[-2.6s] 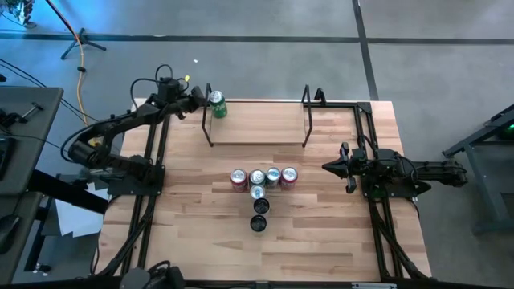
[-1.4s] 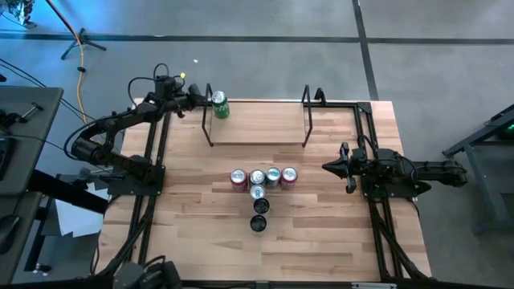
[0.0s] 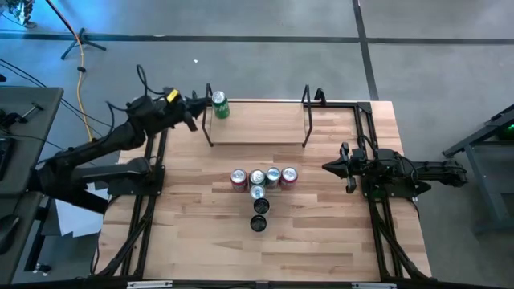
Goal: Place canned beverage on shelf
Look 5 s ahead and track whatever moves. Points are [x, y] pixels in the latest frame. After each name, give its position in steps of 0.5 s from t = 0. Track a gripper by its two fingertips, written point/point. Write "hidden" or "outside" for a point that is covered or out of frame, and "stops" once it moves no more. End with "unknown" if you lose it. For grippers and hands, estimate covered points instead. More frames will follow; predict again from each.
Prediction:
robot's left gripper: [211, 99]/[211, 99] [218, 119]/[218, 119] [217, 131]/[217, 131] [214, 132]/[214, 132] [215, 136]/[215, 136] stops
robot's right gripper: [322, 166]/[322, 166] [322, 166]/[322, 166] [322, 166]/[322, 166] [322, 166]/[322, 166] [322, 166]/[322, 166] [322, 162]/[322, 162] [348, 126]/[348, 126] [303, 129]/[303, 125] [266, 143]/[271, 123] [264, 170]/[260, 149] [266, 184]/[255, 168]

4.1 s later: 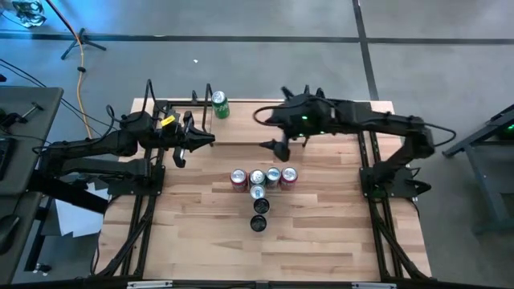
green soda can: [257, 179] [257, 179] [257, 179] [257, 179] [257, 174] [256, 162] [255, 150] [250, 136] [246, 125] stops
robot's right gripper: [260, 144]/[265, 124] [266, 175]/[260, 156] [266, 185]/[254, 169] [264, 186]/[252, 171] [262, 185]/[253, 173] [258, 177]/[248, 165] [268, 151]/[261, 137] [249, 120]/[255, 108] [245, 127]/[254, 118] stops

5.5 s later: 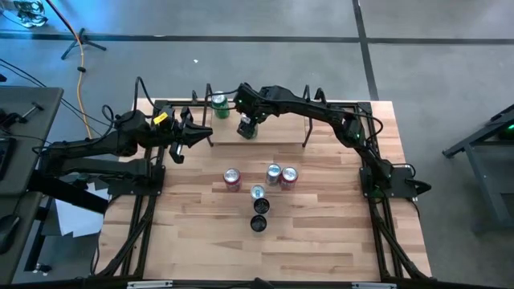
robot's right gripper: [244, 128]/[252, 115] [242, 129]/[251, 114] [253, 127]/[260, 110] [256, 133]/[259, 116] [261, 137]/[263, 120] [267, 134]/[273, 119] [255, 146]/[260, 132] [259, 144]/[264, 125] [258, 129]/[258, 128] stops

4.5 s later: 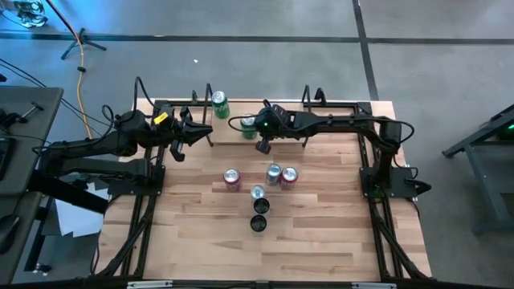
green soda can: [249, 127] [248, 127] [248, 127] [246, 127] [245, 126] [243, 126] [242, 125] [242, 125] [243, 125] [241, 125] [237, 124]
robot's right gripper: [259, 130]/[259, 130] [259, 127]/[259, 127] [258, 127]/[258, 127] [255, 125]/[255, 125] [253, 124]/[253, 124] [251, 125]/[251, 125] [248, 123]/[248, 123] [251, 127]/[251, 127] [256, 125]/[256, 125] [252, 123]/[252, 123] [247, 119]/[247, 119]

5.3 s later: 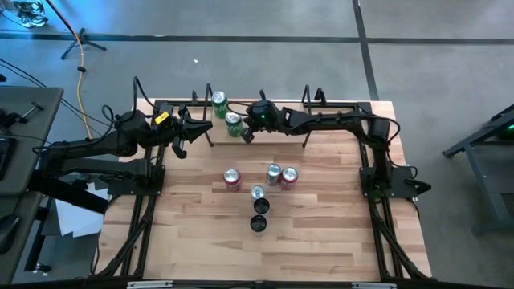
green soda can: [234, 124] [233, 125] [233, 125] [232, 125] [229, 123] [226, 122] [225, 122] [225, 122] [223, 122] [220, 120] [218, 119]
robot's left gripper: [212, 123]/[212, 123] [212, 123]/[212, 123] [212, 123]/[212, 123] [212, 122]/[212, 122] [212, 122]/[212, 122] [211, 120]/[211, 120] [211, 119]/[211, 119] [211, 120]/[211, 120] [211, 120]/[211, 120] [212, 122]/[212, 122] [196, 117]/[196, 117]
robot's right gripper: [243, 121]/[243, 121] [245, 116]/[245, 116] [246, 133]/[246, 133] [242, 126]/[242, 126] [238, 125]/[238, 125] [235, 117]/[235, 117] [237, 114]/[237, 114] [234, 122]/[234, 122] [230, 122]/[230, 122] [232, 118]/[232, 118] [247, 120]/[247, 120]

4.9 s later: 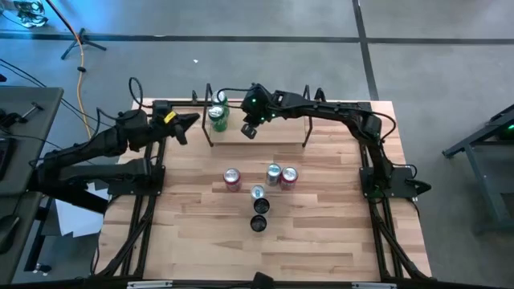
robot's left gripper: [199, 115]/[199, 115] [193, 112]/[193, 112] [197, 115]/[197, 115] [202, 116]/[202, 116] [207, 119]/[207, 119] [211, 121]/[211, 121] [202, 113]/[202, 113] [194, 102]/[194, 102] [178, 113]/[178, 113] [174, 114]/[174, 114] [174, 114]/[174, 114]
robot's right gripper: [245, 120]/[245, 120] [258, 120]/[258, 120] [272, 122]/[272, 122] [271, 123]/[271, 123] [269, 123]/[269, 123] [269, 123]/[269, 123] [257, 125]/[257, 125] [236, 130]/[236, 130] [222, 128]/[222, 128] [221, 123]/[221, 123] [221, 120]/[221, 120]

